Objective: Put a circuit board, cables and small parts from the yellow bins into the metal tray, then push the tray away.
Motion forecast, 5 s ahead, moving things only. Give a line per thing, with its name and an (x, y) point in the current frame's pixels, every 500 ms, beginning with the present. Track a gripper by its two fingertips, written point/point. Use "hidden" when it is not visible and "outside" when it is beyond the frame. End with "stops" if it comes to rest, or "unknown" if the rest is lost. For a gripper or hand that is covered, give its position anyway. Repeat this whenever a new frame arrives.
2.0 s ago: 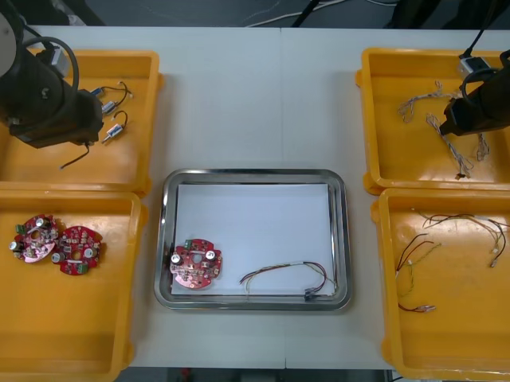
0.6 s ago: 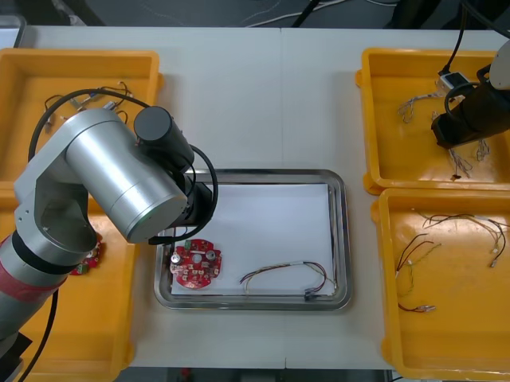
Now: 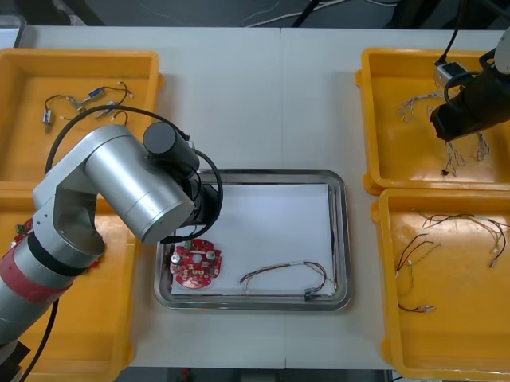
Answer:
bundled white cable: (448, 144) (461, 133) (471, 127) (461, 127) (451, 143) (455, 160) (456, 161) (419, 171) (383, 192) (345, 194) (306, 197)
robot's left gripper: (200, 212)/(192, 212) (197, 211)/(189, 212) (197, 213)/(189, 214) (206, 212)/(181, 213) (209, 212)/(185, 213) (200, 205)/(172, 208) (155, 154)/(127, 161) (97, 138)/(68, 141) (80, 136)/(51, 141) (77, 133)/(48, 134) (85, 124)/(57, 121)
robot's right gripper: (440, 134)/(441, 134) (455, 128)/(455, 127) (466, 120)/(467, 120) (457, 119)/(458, 119) (441, 140)/(442, 140) (448, 158)/(448, 158) (448, 159)/(448, 159) (416, 172)/(416, 171) (380, 192)/(380, 191) (346, 193)/(346, 192) (305, 194)/(305, 193)

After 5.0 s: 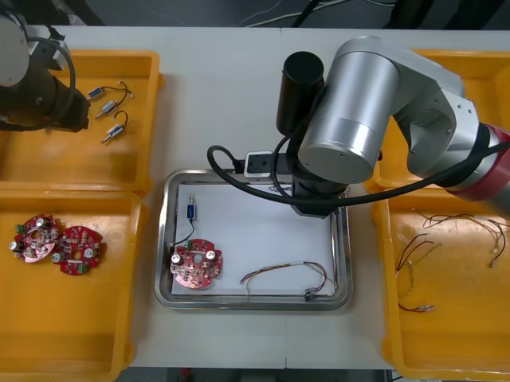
small blue solenoid with wire: (116, 129) (116, 129) (116, 129) hidden hidden hidden hidden hidden hidden (75, 137) (69, 132)
bundled white cable: (306, 197) (301, 202) (297, 207) (295, 213) (295, 214) (292, 214) stops
robot's left gripper: (85, 124)/(57, 121) (116, 116)/(90, 112) (120, 121)/(97, 114) (127, 126)/(105, 118) (128, 130)/(106, 122) (130, 133)/(108, 125) (129, 133)/(109, 126) (124, 135)/(117, 132) (115, 142)/(108, 139) (86, 141)/(78, 139) (70, 139)/(62, 137)
robot's right gripper: (305, 194)/(305, 193) (292, 204)/(292, 203) (291, 205)/(291, 204) (290, 217)/(291, 194) (290, 216)/(291, 192) (289, 215)/(290, 193) (289, 212)/(290, 194) (300, 189)/(303, 168) (328, 142)/(338, 123) (374, 108)/(393, 98) (436, 102)/(459, 98)

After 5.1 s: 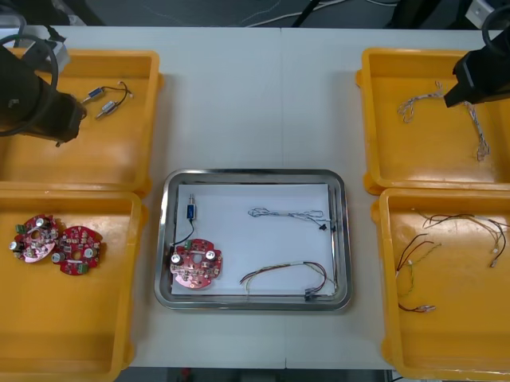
small blue solenoid with wire: (68, 131) (116, 147) hidden hidden hidden hidden hidden hidden hidden hidden (208, 217)
robot's left gripper: (74, 134)/(65, 132) (122, 148)/(113, 148) (163, 177)/(154, 176) (198, 191)/(189, 190) (211, 202)/(203, 201) (217, 213)/(209, 211) (220, 218)/(212, 217) (215, 220)/(208, 219) (207, 222)/(200, 221) (207, 224)/(199, 223) (212, 217)/(203, 216)
robot's right gripper: (447, 104)/(471, 100) (485, 114)/outside (489, 134)/outside (498, 168)/outside (480, 177)/(505, 181) (481, 197)/(506, 202) stops

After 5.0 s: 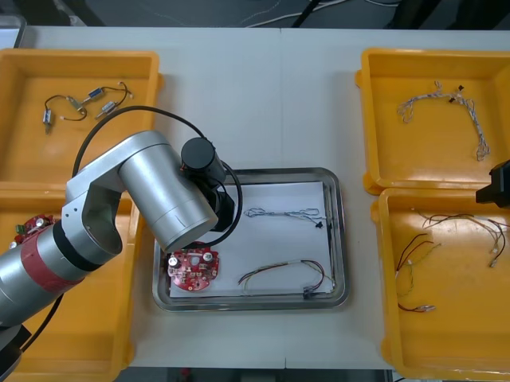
robot's left gripper: (212, 217)/(203, 216) (219, 218)/(194, 216) (209, 214)/(182, 213) (185, 171)/(156, 176) (120, 144)/(90, 145) (64, 154)/(33, 158) (47, 176)/(14, 179) (47, 176)/(14, 179) stops
robot's right gripper: (478, 200)/(507, 205) (478, 200)/(507, 205) (478, 200)/(507, 205) (478, 200)/(507, 205) (478, 200)/(507, 205) (478, 200)/(507, 205) (478, 200)/(507, 205) (478, 200)/(507, 205) (467, 206)/(496, 209) (396, 216)/(421, 207) (350, 233)/(370, 215)

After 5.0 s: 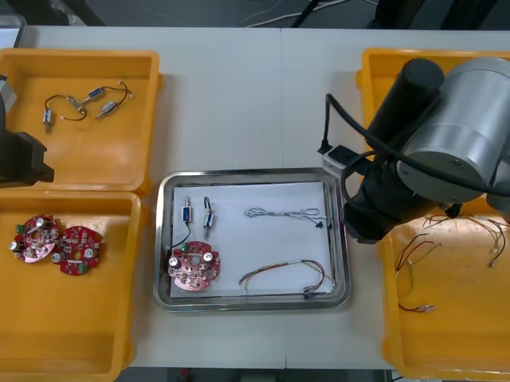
small blue solenoid with wire: (186, 219) (186, 219) (186, 219) (186, 219) (186, 219) (186, 219) (186, 219) (186, 219) (186, 219) (189, 215) (195, 202)
small blue solenoid with wire: (208, 217) (208, 217) (208, 217) (208, 217) (208, 217) (208, 217) (208, 217) (208, 217) (208, 217) (211, 214) (217, 202)
bundled white cable: (287, 215) (287, 215) hidden (287, 215) (287, 215) (287, 215) (287, 215) (287, 215) (287, 215) (290, 214) (295, 206)
metal tray with white liner: (250, 240) (250, 240) (250, 240) (250, 240) (250, 240) (250, 240) (250, 240) (250, 240) (250, 240) (252, 238) (258, 227)
red circuit board: (194, 266) (194, 266) (194, 266) (194, 266) (194, 266) (194, 266) (194, 266) (194, 266) (194, 266) (195, 262) (200, 248)
multicoloured wire harness: (289, 276) (289, 276) (289, 276) (289, 276) (289, 276) (289, 276) (289, 276) (289, 276) (289, 276) (290, 275) (293, 265)
robot's right gripper: (350, 233)/(370, 215) (299, 253)/(314, 230) (263, 277)/(275, 251) (260, 294)/(268, 266) (256, 307)/(262, 278) (259, 311)/(263, 282) (258, 315)/(262, 286) (252, 315)/(255, 291) (251, 315)/(253, 291) (253, 308)/(254, 295) (252, 299)/(253, 291)

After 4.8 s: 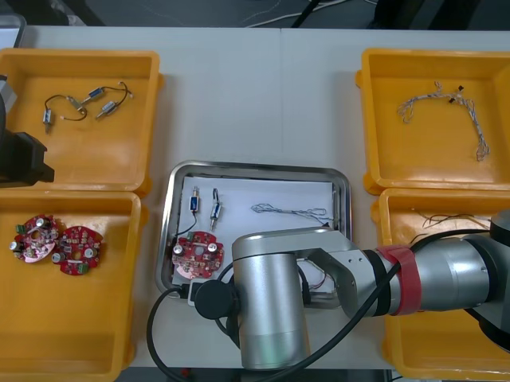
small blue solenoid with wire: (193, 208) (198, 192) (201, 176) (201, 160) (200, 145) (203, 128) (203, 112) (202, 96) (202, 81) (205, 69) (206, 64)
small blue solenoid with wire: (215, 208) (221, 192) (224, 176) (223, 160) (223, 144) (224, 127) (224, 111) (223, 95) (222, 79) (226, 68) (226, 64)
bundled white cable: (294, 213) (298, 196) (299, 179) (298, 162) (296, 145) (296, 129) (295, 112) (293, 96) (291, 81) (292, 70) (292, 65)
metal tray with white liner: (256, 235) (260, 216) (263, 198) (262, 180) (262, 162) (262, 145) (262, 128) (261, 110) (261, 93) (262, 81) (263, 77)
red circuit board: (198, 255) (203, 238) (207, 220) (207, 204) (208, 187) (209, 168) (209, 151) (209, 135) (209, 118) (212, 106) (214, 101)
multicoloured wire harness: (292, 273) (296, 254) (298, 234) (298, 215) (297, 195) (297, 177) (296, 159) (295, 147) hidden hidden hidden
robot's right gripper: (253, 304)/(254, 296) (254, 290)/(254, 282) (266, 260)/(267, 253) (265, 242)/(265, 235) (262, 223)/(262, 217) (262, 203)/(262, 197) (262, 185)/(262, 179) (261, 162)/(261, 156) (261, 144)/(261, 139) (261, 132)/(261, 126) (263, 127)/(263, 122)

